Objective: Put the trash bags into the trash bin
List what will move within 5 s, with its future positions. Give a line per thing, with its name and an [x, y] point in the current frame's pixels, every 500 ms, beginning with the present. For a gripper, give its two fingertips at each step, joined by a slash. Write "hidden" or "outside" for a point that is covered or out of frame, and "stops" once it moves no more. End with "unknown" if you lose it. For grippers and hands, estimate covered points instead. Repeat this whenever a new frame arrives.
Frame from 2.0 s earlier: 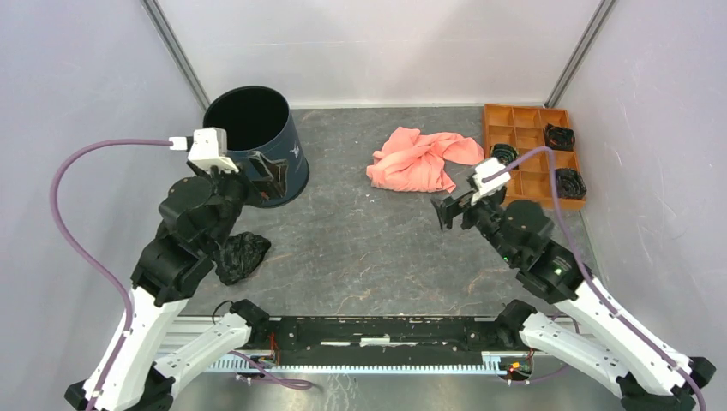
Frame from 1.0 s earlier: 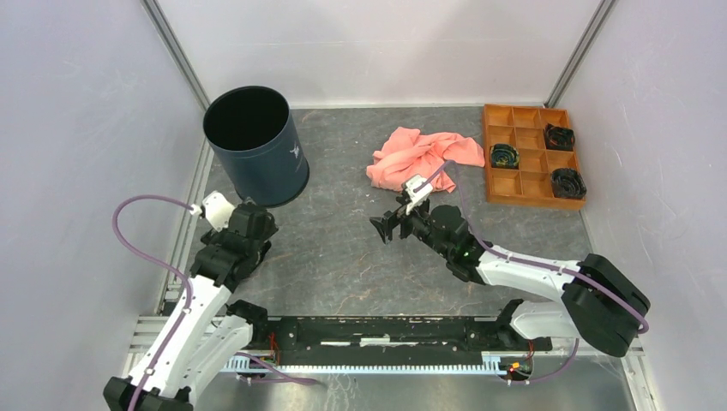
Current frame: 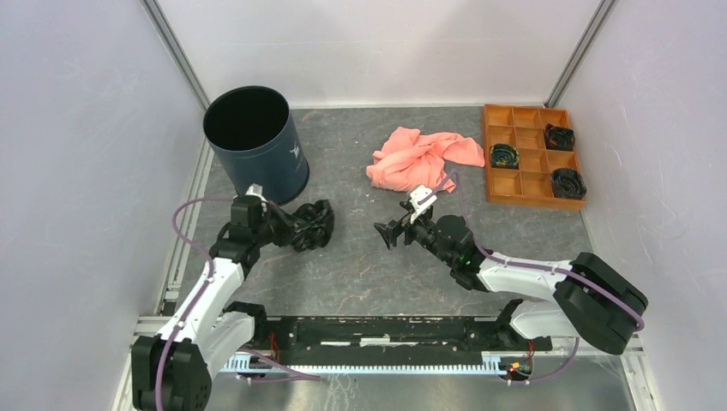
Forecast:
black plastic trash bag: [308, 225] [353, 226] [354, 229] [359, 235] [376, 252] [387, 250] [397, 253] [379, 226] [369, 244] [366, 242] [369, 238]
robot's left gripper: [309, 225]/[309, 225] [348, 226]/[348, 226] [348, 228]/[348, 228] [348, 233]/[349, 231] [334, 228]/[351, 221] [354, 258]/[374, 255] [379, 256]/[384, 252] [355, 225]/[355, 225] [348, 240]/[348, 240] [346, 238]/[346, 238] [324, 226]/[349, 226]
robot's right gripper: [375, 224]/[398, 203] [366, 257]/[380, 232] [367, 248]/[378, 233] [368, 238]/[368, 238] [388, 259]/[388, 259] [391, 254]/[391, 254] [398, 264]/[398, 264] [425, 240]/[430, 237] [407, 252]/[421, 233] [379, 274]/[390, 250] [388, 249]/[388, 249]

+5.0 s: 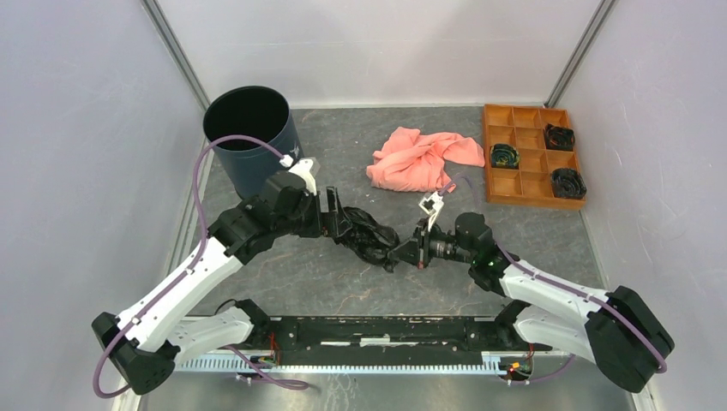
black plastic trash bag: [369, 237] [395, 245] [398, 245] [397, 246] [394, 243] [360, 222] [346, 208] [359, 219] [361, 223] [364, 222] [366, 217]
robot's left gripper: [322, 224]/[350, 224] [348, 265]/[370, 262] [363, 255]/[381, 246] [363, 228]/[383, 223] [372, 260]/[376, 260] [359, 228]/[359, 228] [349, 235]/[349, 235] [366, 248]/[368, 248] [334, 235]/[354, 242] [322, 259]/[343, 258] [342, 263]/[363, 262]
robot's right gripper: [388, 254]/[388, 254] [411, 254]/[411, 254] [415, 258]/[415, 258] [416, 262]/[416, 262] [416, 262]/[416, 262] [389, 246]/[389, 246] [365, 198]/[371, 194] [414, 228]/[439, 214] [381, 271]/[399, 249] [375, 268]/[383, 261] [387, 234]/[387, 234]

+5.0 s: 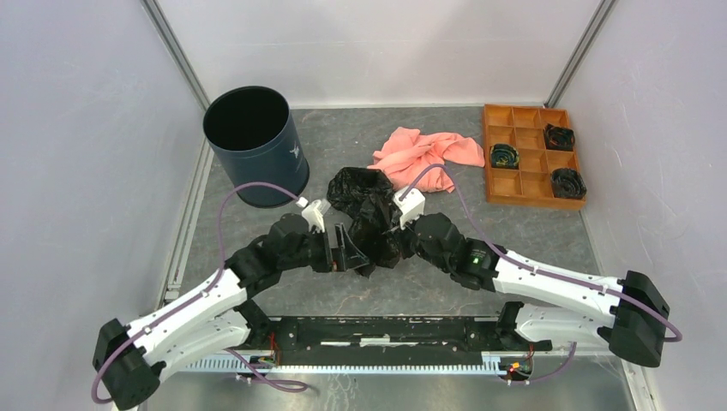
robot's left gripper: [345, 260]/[366, 260] [341, 235]/[341, 235] [357, 233]/[357, 233] [363, 235]/[363, 235] [340, 253]/[364, 251] [337, 254]/[358, 249] [324, 163]/[326, 163] [303, 229]/[334, 230] [341, 242]/[363, 238] [374, 260]/[400, 266] [348, 187]/[358, 187]
robot's right gripper: [388, 232]/[388, 232] [408, 229]/[408, 229] [393, 244]/[415, 220] [392, 226]/[392, 225] [378, 215]/[378, 215] [377, 198]/[377, 198] [399, 196]/[399, 196] [411, 210]/[411, 210] [395, 213]/[395, 213] [395, 190]/[395, 190] [415, 214]/[415, 214]

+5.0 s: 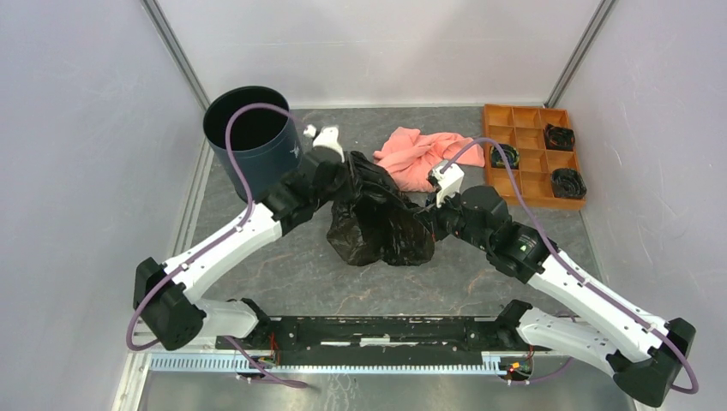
black plastic trash bag: [379, 215] [392, 219] [412, 218] [416, 203] [430, 206] [433, 206] [421, 214] [403, 209] [399, 97] [382, 161] [371, 212]
robot's left gripper: [351, 183]/[360, 182] [347, 171]/[374, 177] [361, 271]/[373, 279] [402, 272]/[424, 282] [431, 264]/[453, 279] [449, 256]/[469, 271] [442, 244]/[442, 244] [364, 227]/[364, 227] [359, 45]/[359, 45] [336, 246]/[336, 246] [348, 180]/[348, 180]
robot's right gripper: [415, 213]/[415, 213] [437, 171]/[437, 171] [423, 163]/[423, 163] [421, 144]/[421, 144] [423, 139]/[423, 139] [424, 138]/[424, 138] [431, 150]/[431, 150] [435, 232]/[435, 232] [473, 62]/[473, 62] [420, 243]/[420, 243] [416, 183]/[416, 183]

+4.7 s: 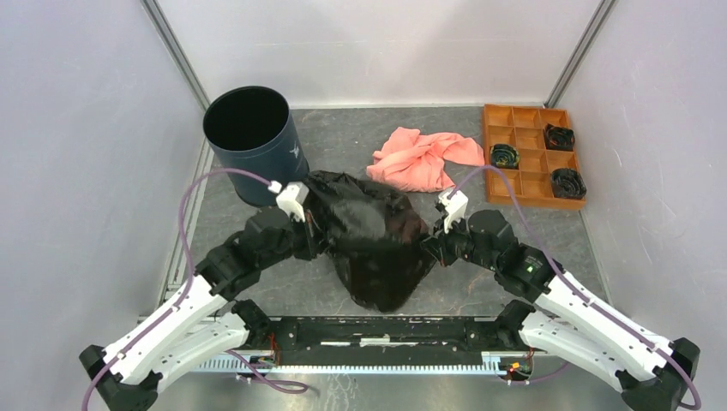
black plastic trash bag: [370, 237] [371, 190] [374, 201] [378, 223] [377, 231] [384, 228] [411, 227] [435, 227] [441, 214] [445, 199] [377, 164]
dark blue trash bin: [257, 145] [257, 145] [257, 145] [257, 145] [257, 145] [257, 145] [257, 145] [253, 162] [285, 202] [323, 225] [323, 224]
robot's left gripper: [334, 239]/[334, 239] [361, 181]/[361, 181] [371, 195]/[371, 195] [377, 184]/[377, 184] [378, 185]/[382, 185] [290, 124]/[327, 117] [274, 118]/[301, 113] [289, 138]/[290, 138] [325, 189]/[325, 189] [358, 211]/[379, 223] [257, 189]/[283, 208]
robot's right gripper: [421, 242]/[421, 242] [419, 176]/[419, 176] [410, 181]/[410, 181] [374, 213]/[388, 195] [366, 207]/[374, 198] [414, 199]/[414, 199] [438, 197]/[438, 197] [441, 199]/[441, 199] [451, 177]/[451, 177] [454, 151]/[454, 151] [312, 126]/[312, 126]

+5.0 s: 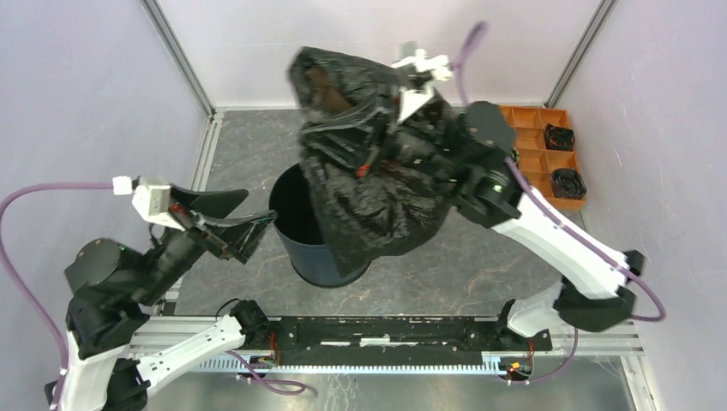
black plastic trash bag: [373, 161] [352, 161] [343, 169] [326, 194] [322, 186] [327, 177] [333, 180] [329, 189] [335, 187] [338, 186] [328, 187]
robot's left gripper: [253, 189]/[279, 208] [227, 186]/[258, 193] [265, 185]/[295, 199] [225, 187]/[252, 203] [224, 191]/[252, 205] [250, 185]/[281, 194] [318, 207]/[349, 211] [305, 221]/[338, 223] [301, 203]/[331, 207] [345, 212]/[366, 229] [340, 211]/[342, 212]
robot's right gripper: [303, 127]/[303, 127] [349, 108]/[349, 108] [326, 128]/[326, 128] [282, 163]/[282, 163] [317, 99]/[317, 99] [327, 96]/[327, 96] [310, 127]/[310, 127] [303, 164]/[303, 164] [325, 142]/[325, 142] stops

